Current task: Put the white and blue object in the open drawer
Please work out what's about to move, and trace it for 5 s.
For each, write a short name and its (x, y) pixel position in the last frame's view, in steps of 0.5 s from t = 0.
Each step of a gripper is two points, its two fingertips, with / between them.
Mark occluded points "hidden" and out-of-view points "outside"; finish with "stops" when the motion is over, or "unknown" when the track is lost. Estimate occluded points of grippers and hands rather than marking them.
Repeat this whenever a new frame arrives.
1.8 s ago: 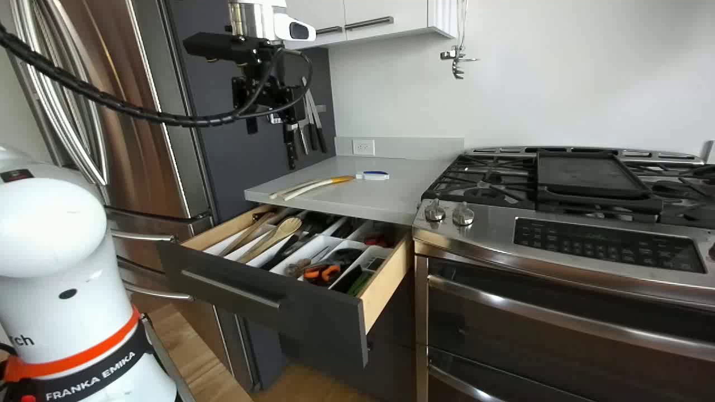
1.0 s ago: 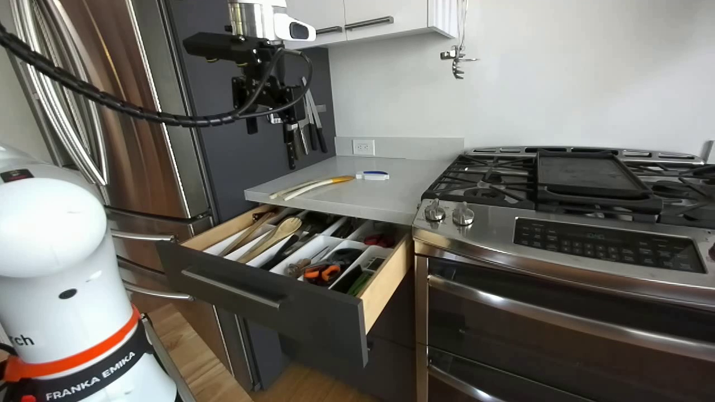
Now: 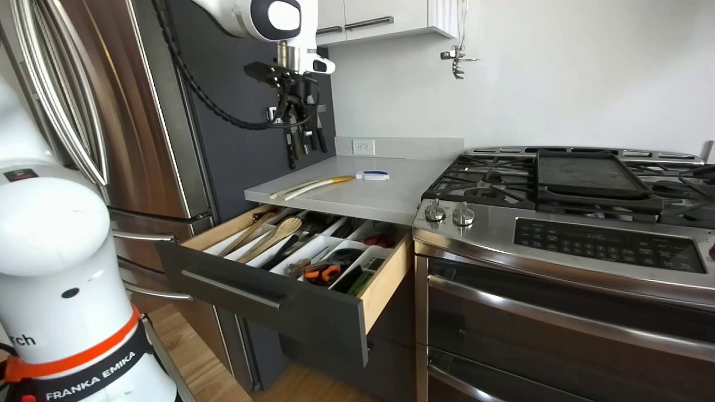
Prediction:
gripper: (306, 144)/(288, 135) (336, 154)/(328, 141) (342, 159)/(338, 146) (342, 159)/(339, 148) (343, 169)/(345, 160) (367, 178)/(368, 168) (376, 179)/(376, 168) (378, 180)/(376, 170) (378, 182)/(373, 175) (379, 184)/(375, 178) (388, 184)/(384, 179)

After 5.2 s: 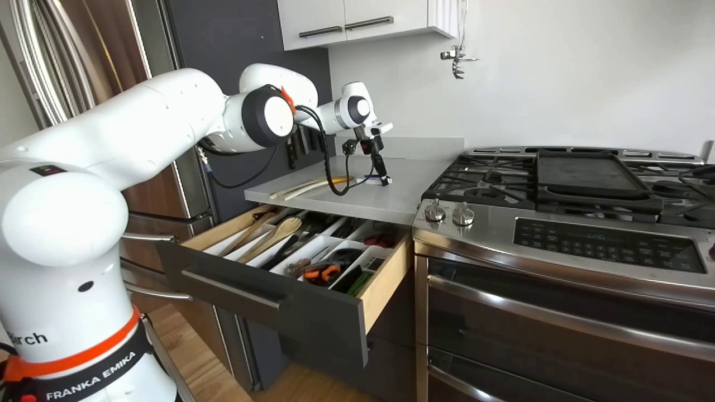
white and blue plastic tool: (374, 180) (373, 179) (368, 168) (351, 141) (340, 132) (322, 133) (294, 148) (264, 172) (266, 174) (272, 182) (278, 196)
gripper: (387, 184)/(385, 181) (386, 183)/(384, 181) (380, 172)/(379, 169) (367, 147)/(364, 144) (356, 137)/(353, 135) (339, 138)/(337, 136) (309, 154)/(312, 154) (273, 179)/(280, 180) (276, 176)/(284, 177) (278, 186)/(288, 188) (274, 197)/(286, 199)

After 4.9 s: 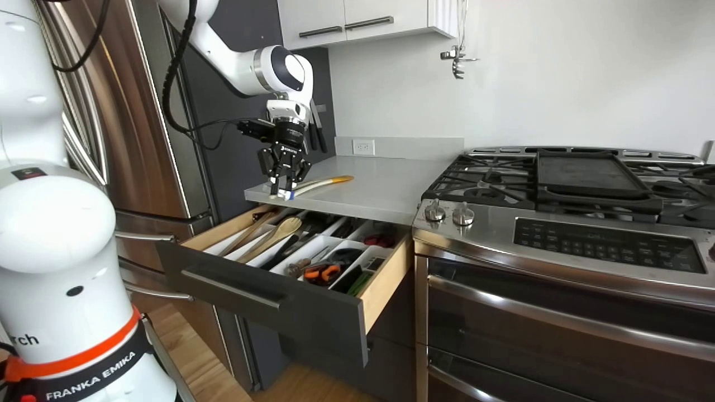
white and blue plastic tool: (278, 192) (277, 208) (285, 225) (287, 227) (305, 245) (311, 254) (307, 254) (307, 257) stops
gripper: (277, 194)/(288, 197) (267, 208)/(280, 211) (271, 226)/(283, 229) (272, 226)/(283, 229) (288, 244)/(299, 247) (298, 255)/(308, 258) (290, 254)/(300, 257) (287, 258)/(297, 261) (289, 251)/(310, 257) (297, 219)/(326, 224) (302, 176)/(333, 180)

